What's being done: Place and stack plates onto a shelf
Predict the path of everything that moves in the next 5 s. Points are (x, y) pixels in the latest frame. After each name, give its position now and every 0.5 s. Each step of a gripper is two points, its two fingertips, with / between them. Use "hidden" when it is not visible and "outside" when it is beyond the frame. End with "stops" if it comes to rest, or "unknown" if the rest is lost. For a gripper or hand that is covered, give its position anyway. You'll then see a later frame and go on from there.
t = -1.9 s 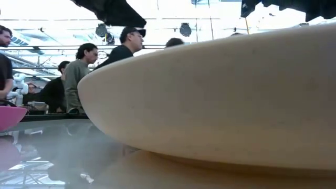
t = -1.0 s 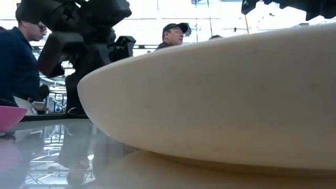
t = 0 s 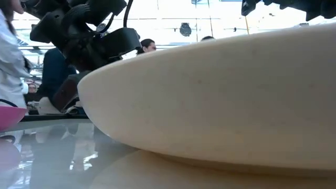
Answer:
black plate: hidden hidden (153, 22) (143, 47) (143, 61) hidden hidden hidden hidden hidden hidden
robot's left gripper: (142, 114)/(142, 114) (148, 26)/(148, 26) (145, 19)/(145, 19) (139, 47)/(139, 47) (140, 55)/(140, 55) (140, 47)/(140, 48) (130, 2)/outside (121, 4)/outside (117, 18)/(115, 11) stops
robot's right gripper: outside outside outside outside outside outside outside outside/(230, 7) (248, 20)/(232, 30) (255, 57)/(236, 66) (252, 44)/(227, 58)

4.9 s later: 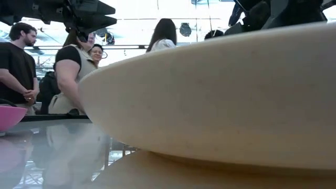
beige plate: (242, 98) (242, 98) (253, 103) (250, 91) (231, 68) (209, 43) (179, 11) (154, 25) (145, 42) (146, 52) (146, 62)
robot's left gripper: (117, 20)/(115, 11) (117, 20)/(115, 11) (117, 21)/(115, 12) (117, 21)/(115, 12) (117, 21)/(115, 12) (117, 21)/(115, 12) (117, 20)/(115, 11) (117, 19)/(114, 10) (116, 21)/(114, 12) (116, 21)/(114, 13) (116, 28)/(113, 21)
robot's right gripper: (249, 46)/(229, 57) (254, 69)/(221, 86) (228, 79)/(204, 91) (225, 108)/(212, 110) (236, 111)/(227, 114) (208, 82)/(208, 82) (186, 10)/(186, 10) (165, 24)/(165, 24) (160, 48)/(160, 48) (162, 51)/(163, 52) (166, 36)/(168, 39)

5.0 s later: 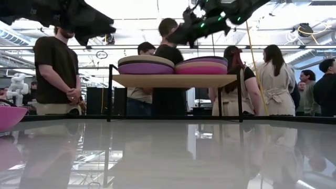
pink plate: (4, 118) (4, 118) (4, 118) (4, 118) (4, 118) (7, 117) (37, 104) (135, 44) (153, 36) (146, 55) (144, 60)
robot's left gripper: (116, 28)/(113, 21) (107, 54)/(99, 47) (44, 93)/(22, 83) (16, 101)/outside (28, 111)/(5, 106) (20, 129)/(2, 128) (51, 100)/(51, 100) (135, 38)/(135, 38) (136, 36)/(136, 36) (128, 57)/(128, 57) (126, 64)/(128, 63)
robot's right gripper: (166, 36)/(168, 39) (203, 5)/(201, 9) (230, 2)/(227, 7) outside/(229, 1) outside outside outside outside outside/(228, 1) (228, 1)/(226, 5) (228, 2)/(226, 6)

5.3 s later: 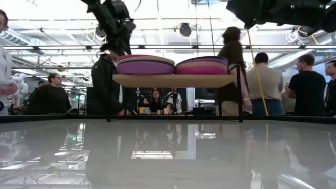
robot's left gripper: (127, 60)/(130, 57) (130, 12)/(133, 9) (124, 11)/(125, 6) (108, 27)/(108, 22) (99, 46)/(99, 42) (90, 44)/(89, 39) (89, 50)/(88, 46) (89, 55)/(89, 51) (90, 62)/(89, 58) stops
robot's right gripper: (228, 3)/(225, 7) (233, 12)/(231, 15) (241, 19)/(241, 21) (247, 22)/(247, 24) (248, 43)/(247, 43) (254, 44)/(254, 45) (254, 50)/(254, 51) stops

